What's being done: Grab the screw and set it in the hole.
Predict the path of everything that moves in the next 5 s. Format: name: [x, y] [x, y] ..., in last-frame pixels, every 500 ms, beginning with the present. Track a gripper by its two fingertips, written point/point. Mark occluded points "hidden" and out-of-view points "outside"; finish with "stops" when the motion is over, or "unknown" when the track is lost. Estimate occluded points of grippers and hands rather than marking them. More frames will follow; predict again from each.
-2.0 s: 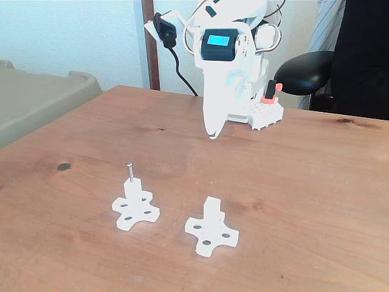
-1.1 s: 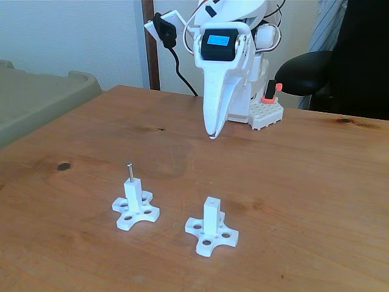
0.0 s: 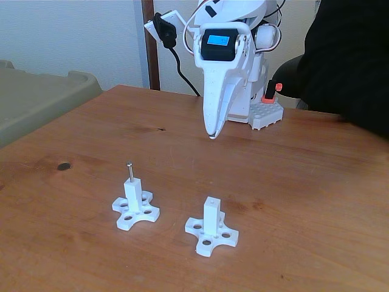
gripper: [212, 135]/[212, 135] [212, 135]/[212, 135] [213, 138]/[213, 138] [211, 123]/[211, 123] [199, 112]/[199, 112] [173, 108]/[173, 108] [141, 115]/[141, 115] [138, 130]/[128, 132] [141, 141]/[128, 146] [141, 151]/[127, 157] [139, 156]/[126, 162]

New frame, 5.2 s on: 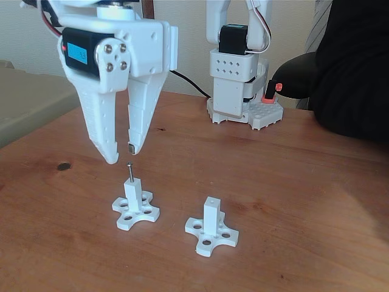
gripper: [132, 156]/[118, 161] [136, 155]/[122, 161] [138, 159]/[125, 166] [136, 162]/[123, 169] [135, 167]/[121, 174] [135, 170]/[122, 177] [133, 169]/[120, 176] [133, 169]/[120, 176] [136, 172]/[124, 179] [136, 172]/[127, 177] [133, 174]/[124, 179]

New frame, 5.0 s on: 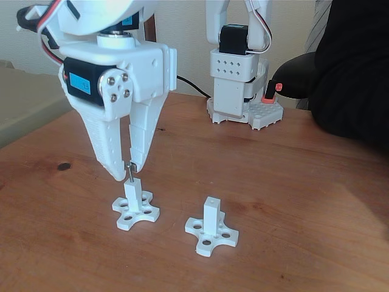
silver screw: [131, 173] [131, 173] [132, 173] [134, 173] [146, 172] [157, 171] [181, 170] [208, 169] [211, 174] [215, 178] [216, 181]
gripper: [133, 174]/[124, 179] [133, 174]/[128, 177] [133, 173]/[130, 175] [127, 174]/[126, 175] [114, 168]/[111, 169] [151, 167]/[150, 168] [186, 165]/[185, 166] [210, 167]/[209, 168] [212, 173]/[211, 174] [218, 176]/[218, 178] [220, 179]/[219, 180]

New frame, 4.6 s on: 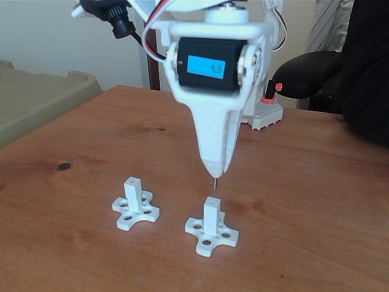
silver screw: [216, 178] [216, 181] [216, 182] [212, 184] [213, 185] [215, 189] [215, 193] stops
gripper: [219, 176]/[219, 178] [220, 180]/[219, 181] [220, 181]/[219, 182] [216, 183]/[215, 184] [216, 183]/[215, 184] [220, 184]/[220, 185] [220, 191]/[219, 193] [215, 192]/[214, 193] stops

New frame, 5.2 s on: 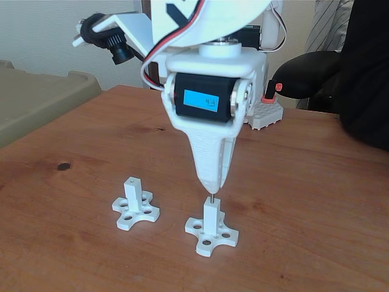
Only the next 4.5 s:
gripper: [215, 192]/[214, 193] [216, 194]/[216, 195] [216, 200]/[209, 213] [213, 191]/[196, 219] [186, 161]/[158, 186] [182, 110]/[172, 111] [199, 117]/[199, 117] [199, 132]/[199, 132] [198, 127]/[198, 127] [197, 126]/[197, 126]

